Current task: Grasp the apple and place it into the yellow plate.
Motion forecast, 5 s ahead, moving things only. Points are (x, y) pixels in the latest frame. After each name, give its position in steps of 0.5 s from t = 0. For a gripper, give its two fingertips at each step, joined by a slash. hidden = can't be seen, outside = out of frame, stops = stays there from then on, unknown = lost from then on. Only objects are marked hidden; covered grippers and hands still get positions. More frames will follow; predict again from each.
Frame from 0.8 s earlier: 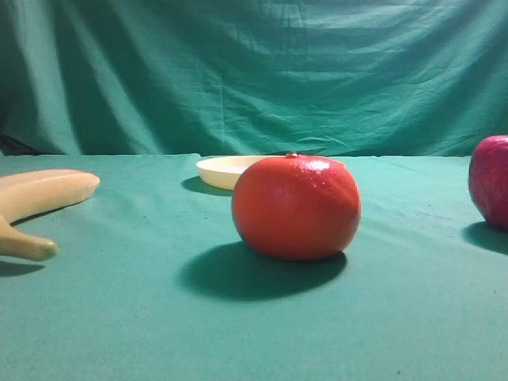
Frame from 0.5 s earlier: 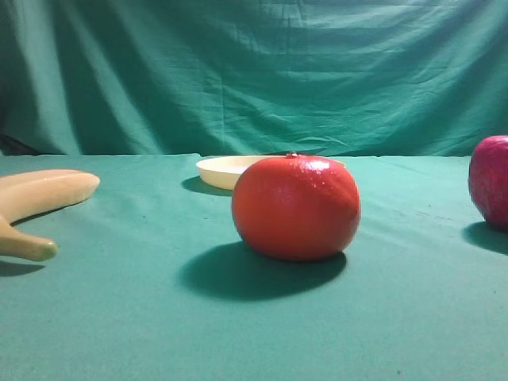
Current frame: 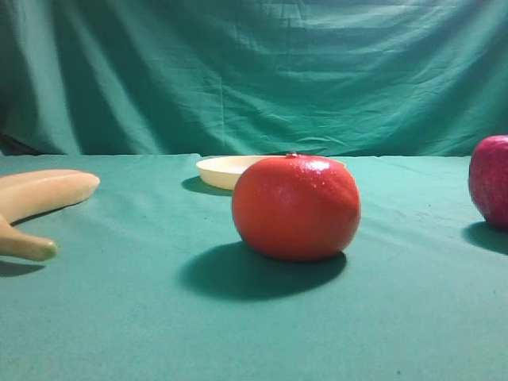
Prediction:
dark red apple: (506, 183) (506, 183) (506, 183) (506, 183) (506, 183) (506, 183) (505, 176) (500, 166) (407, 113) (310, 71) (281, 130)
black robot gripper: outside outside outside outside outside (495, 100)/(506, 91) (487, 126)/(506, 116) (473, 167)/(506, 156) (378, 115)/(428, 113) (280, 67)/(343, 75) (254, 132)/(311, 130)

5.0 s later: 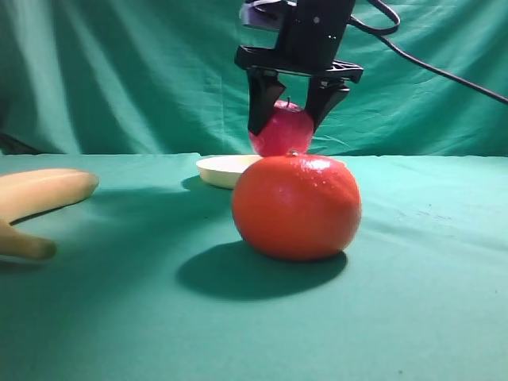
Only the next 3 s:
dark red apple: (281, 131) (265, 142) (272, 148) stops
black robot gripper: (254, 133)/(311, 132) (249, 131)/(314, 132) (287, 8)/(314, 13) outside outside outside outside

